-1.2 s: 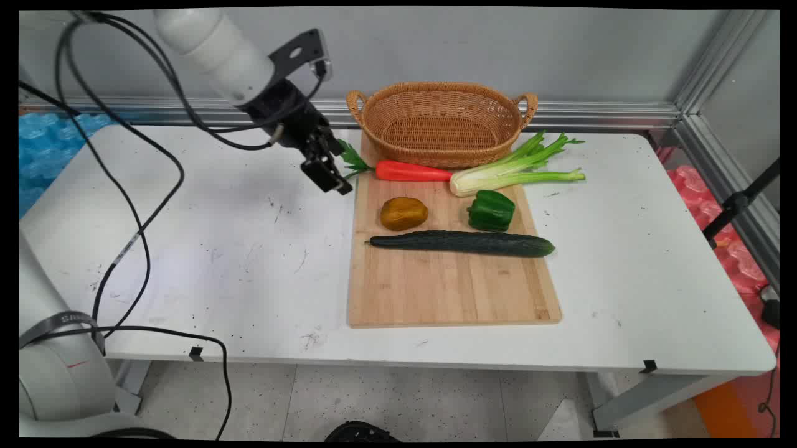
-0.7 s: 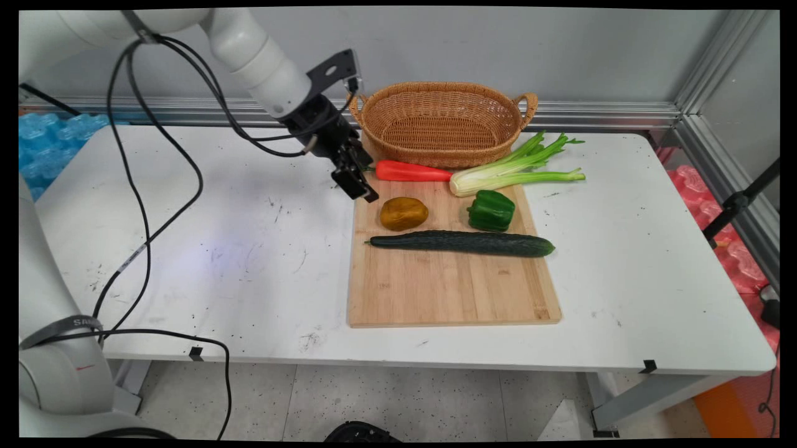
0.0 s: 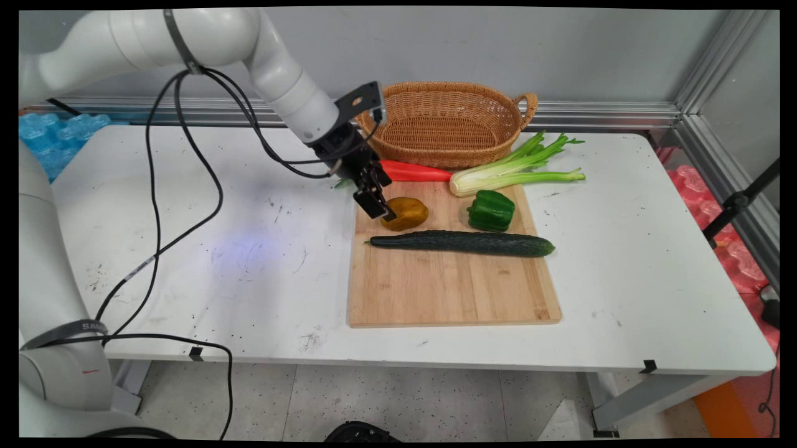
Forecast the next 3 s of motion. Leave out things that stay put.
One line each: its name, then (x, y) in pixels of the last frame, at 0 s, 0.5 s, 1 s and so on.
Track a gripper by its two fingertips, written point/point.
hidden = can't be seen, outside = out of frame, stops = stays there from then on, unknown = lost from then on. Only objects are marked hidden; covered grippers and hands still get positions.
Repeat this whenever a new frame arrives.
brown potato: (403, 213) (403, 213) (403, 210) (399, 178) (395, 120) (383, 83) (382, 71)
robot gripper: (391, 217)/(387, 183) (396, 221)/(392, 192) (399, 221)/(395, 196) (395, 191)/(392, 166) (394, 132)/(390, 110) (386, 93)/(381, 73) (386, 80)/(381, 61)

